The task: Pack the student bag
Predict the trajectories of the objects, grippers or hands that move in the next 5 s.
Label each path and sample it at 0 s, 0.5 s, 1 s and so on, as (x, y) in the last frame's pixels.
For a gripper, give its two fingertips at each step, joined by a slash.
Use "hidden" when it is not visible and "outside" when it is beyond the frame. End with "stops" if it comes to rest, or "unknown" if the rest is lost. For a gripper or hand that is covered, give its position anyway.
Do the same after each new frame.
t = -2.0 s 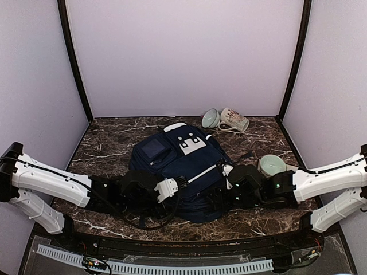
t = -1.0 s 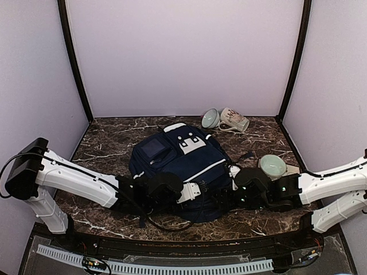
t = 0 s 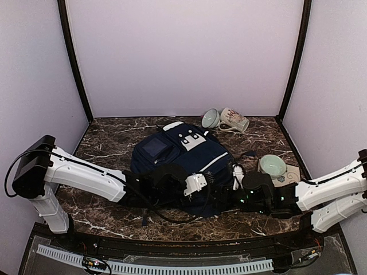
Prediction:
navy blue backpack: (182, 168) (183, 168) (183, 168) (183, 169) (184, 170) (182, 172) (177, 174) (173, 175) (172, 175) (172, 175) (170, 177)
robot's left gripper: (197, 186)/(197, 187) (199, 186)/(199, 187) (199, 187)/(199, 187) (198, 187)/(198, 188) (191, 186)/(191, 187) (179, 185)/(180, 186) (163, 176)/(169, 185) (174, 179)/(182, 199) (183, 182)/(188, 194) (184, 183)/(185, 184) (175, 185)/(176, 186)
robot's right gripper: (205, 191)/(218, 189) (200, 188)/(209, 187) (202, 188)/(205, 188) (207, 184)/(207, 184) (221, 174)/(221, 174) (220, 172)/(221, 172) (204, 178)/(204, 178) (196, 184)/(197, 184) (198, 186)/(198, 186) (201, 185)/(201, 184) (206, 180)/(207, 180)

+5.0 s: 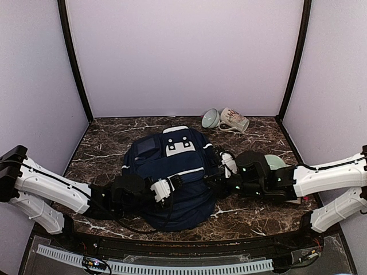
robot's left gripper: (175, 185)/(175, 186) (177, 179)/(184, 198) (189, 184)/(193, 194) (190, 186)/(190, 187) (183, 187)/(183, 187) (163, 161)/(176, 181) (93, 132)/(113, 133) (73, 146)/(90, 145) (80, 147)/(95, 147) (83, 148)/(97, 148) (80, 148)/(100, 148)
robot's right gripper: (206, 180)/(207, 180) (205, 185)/(205, 184) (203, 189)/(203, 189) (209, 179)/(209, 178) (199, 174)/(200, 173) (216, 149)/(231, 144) (260, 128)/(281, 132) (269, 138)/(290, 140) (273, 145)/(295, 145) (287, 142)/(307, 147) (280, 142)/(299, 144)

